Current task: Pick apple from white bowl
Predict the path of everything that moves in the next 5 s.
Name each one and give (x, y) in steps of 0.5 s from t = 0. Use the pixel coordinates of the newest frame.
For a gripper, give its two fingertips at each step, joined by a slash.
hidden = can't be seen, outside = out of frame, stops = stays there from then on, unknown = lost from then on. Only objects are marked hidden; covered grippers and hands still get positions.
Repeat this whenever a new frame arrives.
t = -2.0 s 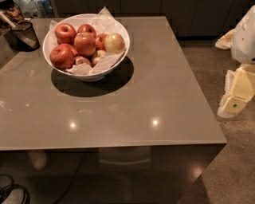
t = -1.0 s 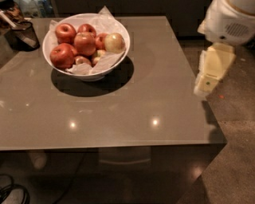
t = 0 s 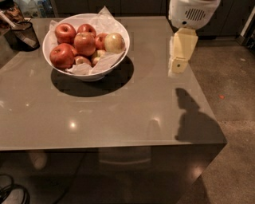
robot gripper: (173, 76)/(173, 18) (157, 60)/(159, 9) (142, 42)/(145, 2) (136, 38)/(139, 1) (130, 38)/(134, 3) (126, 39)/(129, 4) (122, 41)/(125, 6) (119, 41)/(122, 8) (118, 42)/(120, 10) (116, 44)/(118, 12) (116, 46)/(117, 15)

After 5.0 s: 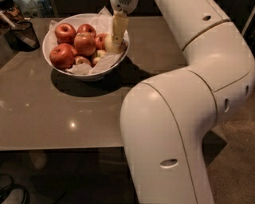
robot gripper: (116, 46)/(117, 15) (115, 47)/(115, 18) (114, 49)/(114, 20) (114, 51)/(114, 22) (114, 52)/(114, 23) (114, 53)/(114, 24) (112, 54)/(112, 26) (112, 55)/(112, 30) (110, 54)/(112, 34) (110, 53)/(111, 35) (108, 51)/(110, 33)

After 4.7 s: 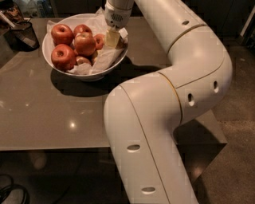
yellow apple: (114, 43) (113, 39) (109, 40) (108, 43) (116, 47) (102, 58) (98, 62) stops
red apple: (85, 44) (85, 44) (85, 44) (83, 44) (78, 45) stops
robot gripper: (110, 53)/(111, 35) (107, 50)/(110, 32) (105, 46)/(107, 29) (101, 39)/(103, 26) (98, 28)/(99, 22) (97, 28)/(98, 22) (96, 33)/(98, 17) (97, 39)/(98, 9) (98, 43)/(99, 4) (95, 41)/(96, 12) (91, 38)/(93, 21)

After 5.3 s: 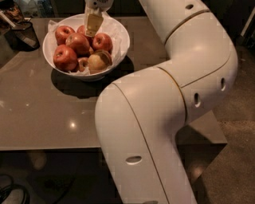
robot gripper: (89, 36)/(92, 26) (89, 40)/(92, 27) (89, 46)/(91, 22) (87, 45)/(89, 21) (83, 41)/(87, 16) (81, 39)/(85, 12) (82, 41)/(85, 12) (80, 43)/(84, 12) (77, 45)/(81, 14) (76, 44)/(79, 20) (78, 44)/(81, 23)

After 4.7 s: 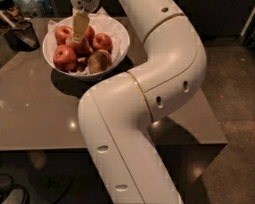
robot gripper: (76, 43)/(80, 23) (79, 44)/(82, 23) (81, 46)/(83, 24) (81, 49)/(84, 26) (82, 51)/(84, 29) (83, 54)/(85, 30) stops

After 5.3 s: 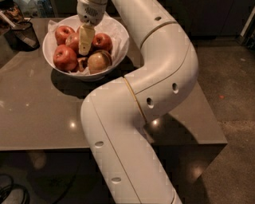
red apple: (78, 45) (78, 45) (78, 45) (78, 45) (78, 45) (78, 45) (78, 45) (78, 45) (78, 45) (77, 43) (86, 42)
robot gripper: (83, 55)/(85, 32) (83, 55)/(85, 32) (83, 55)/(85, 32) (83, 55)/(85, 32) (83, 55)/(85, 32) (83, 55)/(85, 32) (83, 55)/(85, 32) (83, 54)/(85, 34) (83, 54)/(85, 35) (82, 52)/(84, 34) (88, 47)/(90, 31)

